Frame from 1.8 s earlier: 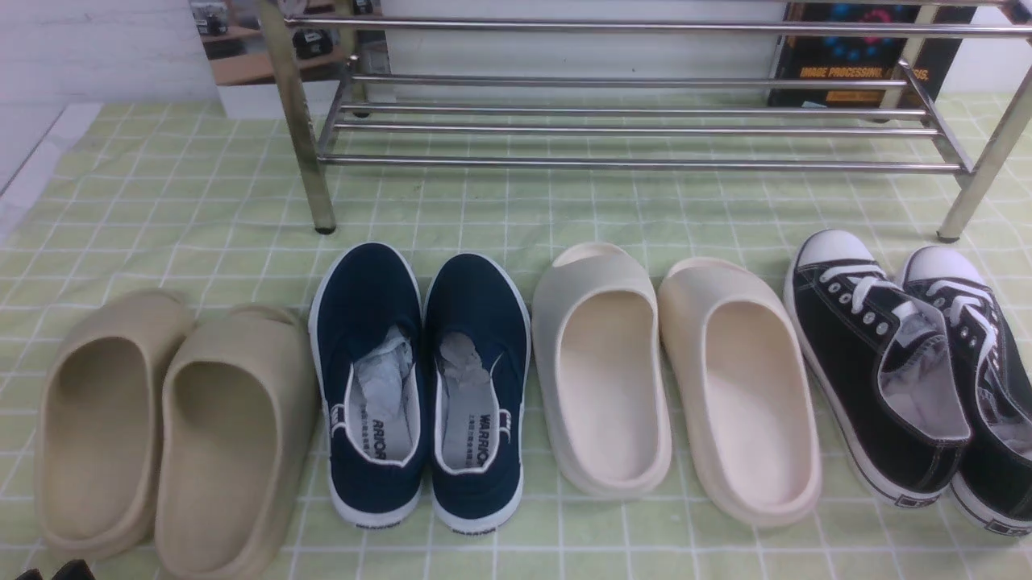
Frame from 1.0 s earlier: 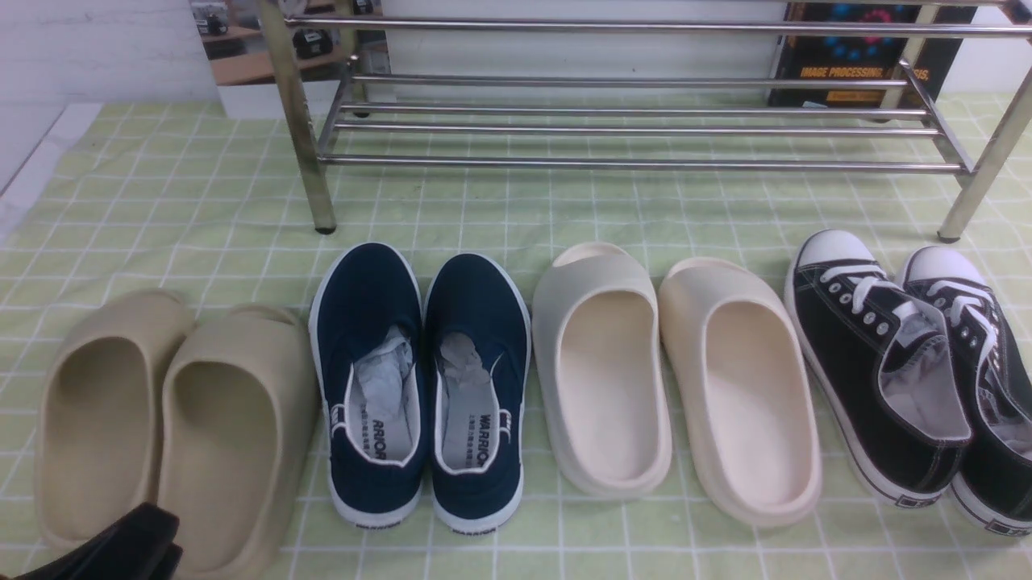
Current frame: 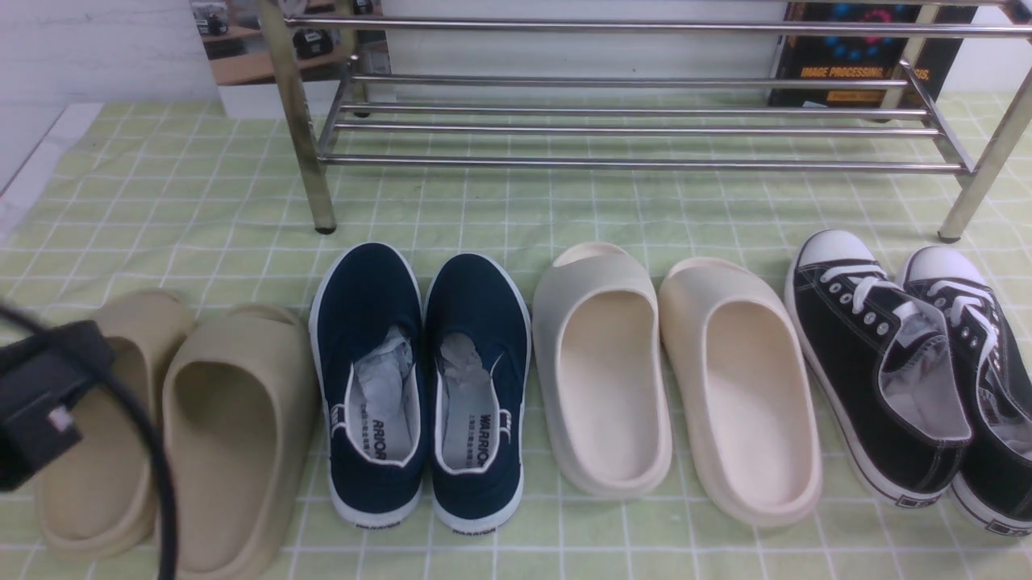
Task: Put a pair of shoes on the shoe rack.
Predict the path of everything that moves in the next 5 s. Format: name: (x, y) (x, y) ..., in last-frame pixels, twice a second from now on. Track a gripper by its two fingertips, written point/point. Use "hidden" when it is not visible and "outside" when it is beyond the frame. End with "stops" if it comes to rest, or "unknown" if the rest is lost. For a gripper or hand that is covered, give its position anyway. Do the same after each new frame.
navy slip-on shoe: (369, 383) (369, 383) (369, 383) (370, 383) (369, 359) (385, 289) (413, 199) (414, 142) (424, 130) stops
robot's left gripper: (82, 332)/(82, 332) (254, 353)/(254, 353) (306, 415)/(377, 416) (343, 434)/(390, 433) (331, 394)/(337, 393) (377, 304)/(383, 303) (393, 206)/(398, 205) (402, 154)/(406, 153) (410, 143)/(414, 142) (411, 137)/(419, 134) (371, 96)/(401, 87)

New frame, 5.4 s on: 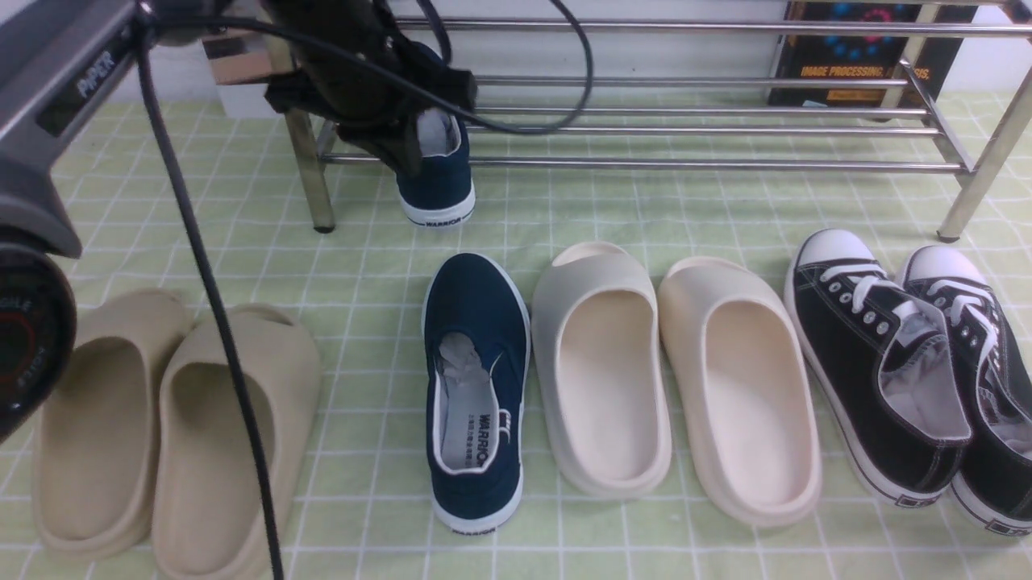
navy slip-on shoe: (429, 129) (424, 130) (418, 115) stops
navy slip-on shoe: (476, 392) (476, 392) (476, 392) (476, 392) (476, 392) (476, 392) (476, 392) (476, 392) (499, 308) (511, 206) (514, 136)
robot's left gripper: (433, 155)/(433, 155) (449, 230)/(449, 230) (407, 194)/(407, 194) (422, 195)/(422, 195) (378, 109)/(413, 103) (366, 172)/(391, 173) (405, 414)/(432, 416) (433, 456)/(481, 455) (458, 380)/(461, 380) (516, 246)/(518, 245) (506, 156)/(509, 155)

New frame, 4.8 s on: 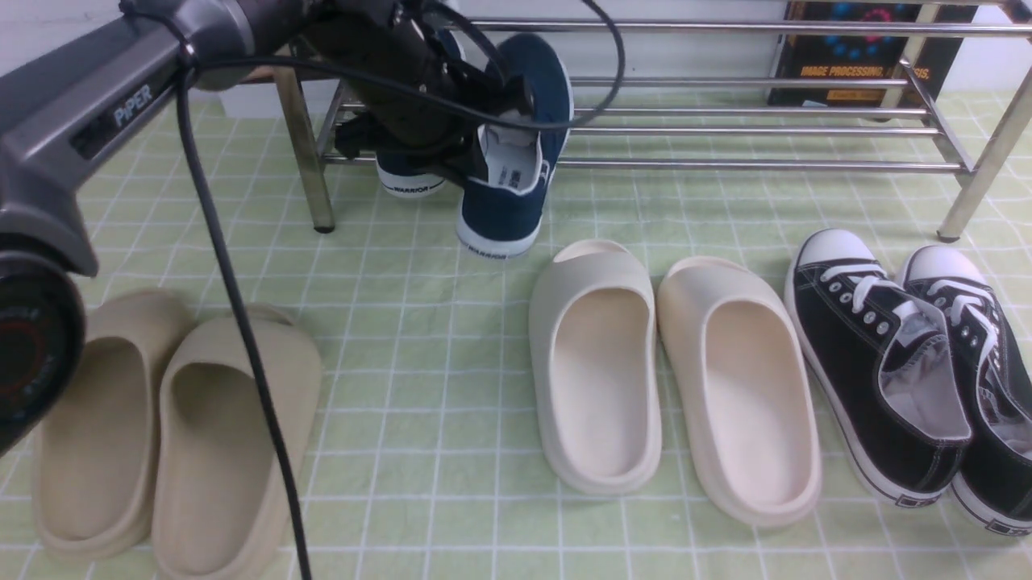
navy slip-on shoe: (516, 145) (511, 122) (500, 106) (521, 112) (521, 121) (520, 120) (517, 113) stops
robot's left gripper: (504, 173)/(506, 173) (507, 141)/(509, 140) (498, 131)/(500, 130) (508, 119)/(517, 114) (480, 75)/(503, 64) (546, 214)/(546, 214) (538, 181)/(538, 181) (522, 163)/(522, 163) outside (66, 80)/(66, 80) outside

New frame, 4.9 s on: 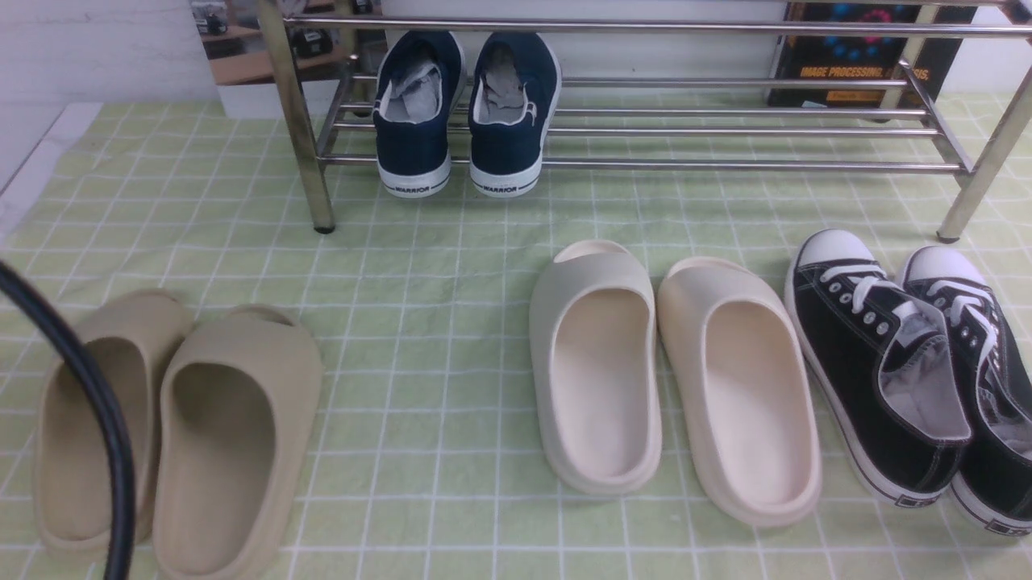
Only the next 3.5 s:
robot's left gripper: outside outside (34, 381)/(34, 381) (26, 520)/(26, 520) (53, 574)/(53, 574) stops

